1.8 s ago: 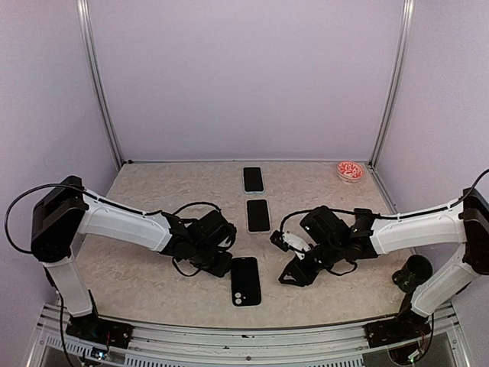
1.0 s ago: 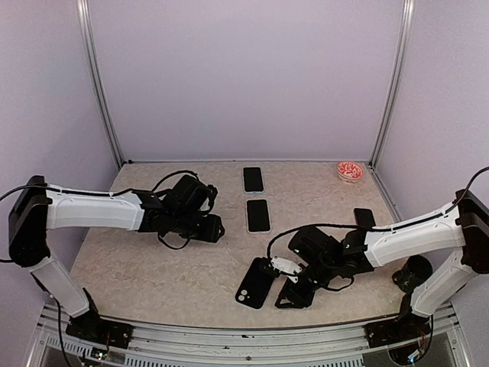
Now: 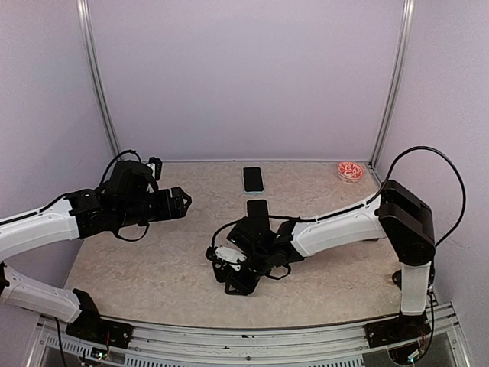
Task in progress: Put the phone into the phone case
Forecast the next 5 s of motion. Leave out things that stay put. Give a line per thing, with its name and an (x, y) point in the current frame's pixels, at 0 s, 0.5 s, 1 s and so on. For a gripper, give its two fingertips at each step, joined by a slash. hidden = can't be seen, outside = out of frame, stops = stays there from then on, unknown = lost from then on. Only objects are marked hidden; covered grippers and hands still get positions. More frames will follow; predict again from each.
black phone case: (238, 267) (237, 259) stops
black phone with dark purple edges: (366, 224) (366, 224) (366, 224) (366, 224) (366, 224) (366, 224) (366, 224) (364, 223) (359, 221) (353, 221) (331, 232)
robot's left gripper: (164, 204)/(190, 200) (158, 205)/(185, 200) (160, 213)/(189, 208) (165, 216)/(193, 211) (168, 218)/(195, 213) (169, 218)/(196, 213) (169, 219)/(196, 214) (169, 222)/(196, 217) stops
robot's right gripper: (227, 293)/(232, 284) (210, 275)/(220, 262) (271, 222)/(298, 209) (339, 209)/(368, 210) (362, 220)/(388, 225) (357, 224)/(382, 231) (355, 224)/(379, 232) (354, 224)/(372, 230) (347, 223)/(369, 227) (344, 223)/(364, 225) (319, 237)/(339, 238)

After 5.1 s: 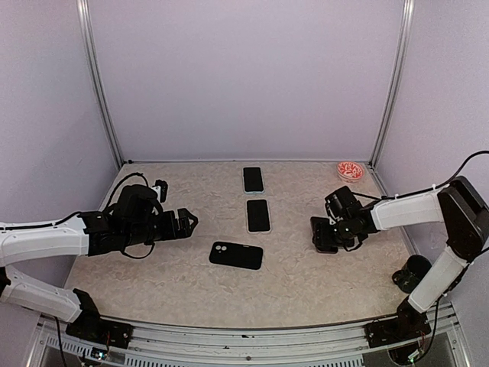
black phone with dark purple edges: (324, 235) (312, 235) (301, 236) (298, 236) (298, 236) (299, 239) (300, 244) stops
robot's left gripper: (169, 224)/(196, 220) (168, 222)/(195, 218) (168, 222)/(195, 217) (168, 222)/(195, 217) (167, 223)/(194, 218) (173, 226)/(201, 224) (222, 218)/(251, 228) (264, 221)/(279, 251) (280, 217)/(281, 247) (278, 234)/(276, 261) (283, 225)/(284, 251)
robot's right gripper: (313, 240)/(335, 241) (301, 245)/(327, 244) (276, 253)/(301, 251) (280, 202)/(305, 199) (274, 212)/(295, 208) (281, 226)/(302, 221) (296, 238)/(318, 235) (309, 232)/(331, 232) (314, 222)/(336, 221) (317, 220)/(340, 220) (320, 230)/(343, 231)

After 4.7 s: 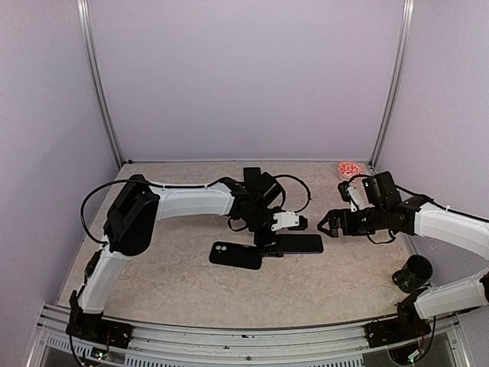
robot's left gripper: (281, 229)/(281, 256) (280, 231)/(281, 256) (281, 234)/(281, 258) (280, 232)/(281, 255) (280, 234)/(281, 254) (280, 235)/(280, 253) (278, 234)/(280, 253) (281, 227)/(283, 246) (283, 228)/(285, 248) (282, 228)/(285, 248) (288, 230)/(292, 251)
robot's right gripper: (319, 226)/(342, 226) (316, 235)/(339, 238) (310, 239)/(332, 243) (303, 235)/(323, 240) (302, 235)/(322, 241) (306, 233)/(327, 238) (316, 227)/(336, 233) (317, 228)/(336, 235) (317, 229)/(335, 237) (317, 235)/(336, 239) (315, 241)/(332, 247)

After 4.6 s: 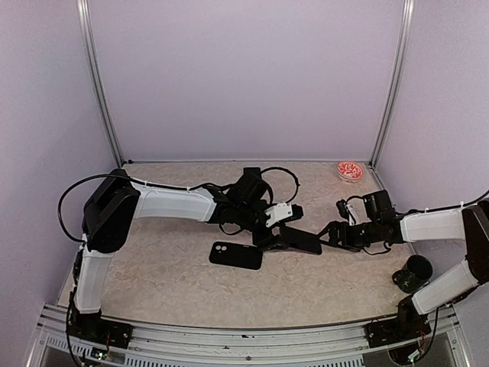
black phone with dark purple edges: (300, 240) (302, 245) (304, 249) (306, 254) (306, 254) (306, 254) (301, 254) (298, 254) (295, 254) (295, 252) (301, 249)
robot's left gripper: (284, 227)/(286, 248) (288, 235)/(292, 255) (284, 247)/(288, 267) (284, 247)/(289, 266) (283, 244)/(288, 269) (284, 242)/(289, 267) (286, 242)/(290, 267) (286, 246)/(288, 265) (284, 245)/(287, 264) (281, 246)/(284, 265) (287, 237)/(290, 258)
robot's right gripper: (316, 238)/(334, 243) (316, 240)/(334, 246) (319, 238)/(338, 244) (315, 236)/(333, 243) (315, 236)/(332, 245) (312, 238)/(329, 247) (307, 242)/(324, 250) (305, 243)/(323, 250) (311, 241)/(329, 248) stops

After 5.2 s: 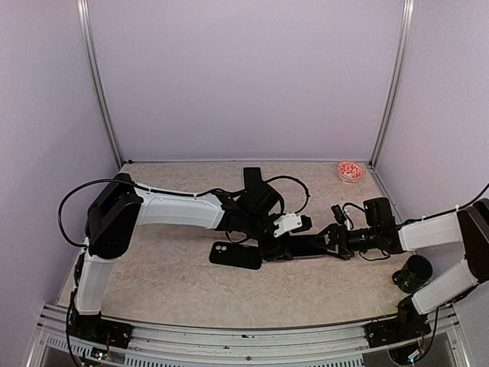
black phone with dark purple edges: (305, 247) (307, 247) (309, 246) (310, 245) (311, 244) (313, 244) (316, 237) (313, 231) (294, 226) (273, 226) (256, 234)
robot's left gripper: (288, 237)/(291, 259) (294, 236)/(297, 258) (296, 237)/(298, 260) (298, 237)/(300, 260) (299, 235)/(300, 258) (290, 222)/(294, 255) (255, 196)/(273, 223) (188, 174)/(219, 180) (171, 193)/(199, 188) (179, 224)/(201, 213) (187, 232)/(206, 220)
robot's right gripper: (311, 241)/(321, 250) (312, 239)/(316, 248) (313, 241)/(315, 250) (313, 244)/(314, 250) (313, 247)/(313, 248) (314, 248)/(314, 248) (316, 241)/(316, 241) (312, 235)/(313, 236) (292, 228)/(293, 229) (271, 231)/(272, 232) (249, 238)/(250, 239)

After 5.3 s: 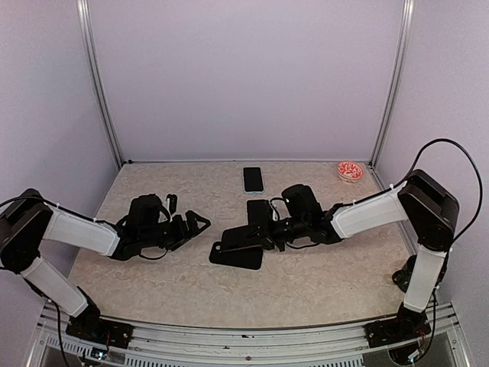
black phone case: (236, 255) (236, 255) (236, 255) (234, 257) (234, 256) (234, 255) (234, 253) (233, 254) (232, 259) (232, 257) (230, 246)
black phone with dark purple edges: (246, 238) (244, 244) (242, 246) (238, 249) (236, 249) (236, 249) (235, 248) (234, 250) (232, 255) (232, 254) (230, 243)
robot's left gripper: (191, 235)/(209, 223) (196, 238)/(213, 227) (201, 244)/(217, 233) (207, 252)/(223, 241) (210, 253)/(226, 242) (210, 251)/(226, 241) (211, 247)/(227, 237) (211, 247)/(228, 237) (211, 253)/(229, 243) (214, 252)/(230, 241) (218, 237)/(231, 227)
robot's right gripper: (243, 240)/(244, 241) (239, 246)/(240, 247) (238, 248)/(239, 249) (236, 251)/(237, 252) (235, 253)/(236, 254) (233, 252)/(234, 253) (233, 252)/(234, 253) (233, 252)/(234, 253) (232, 258)/(233, 259) (233, 258)/(234, 259) (233, 246)/(233, 247)

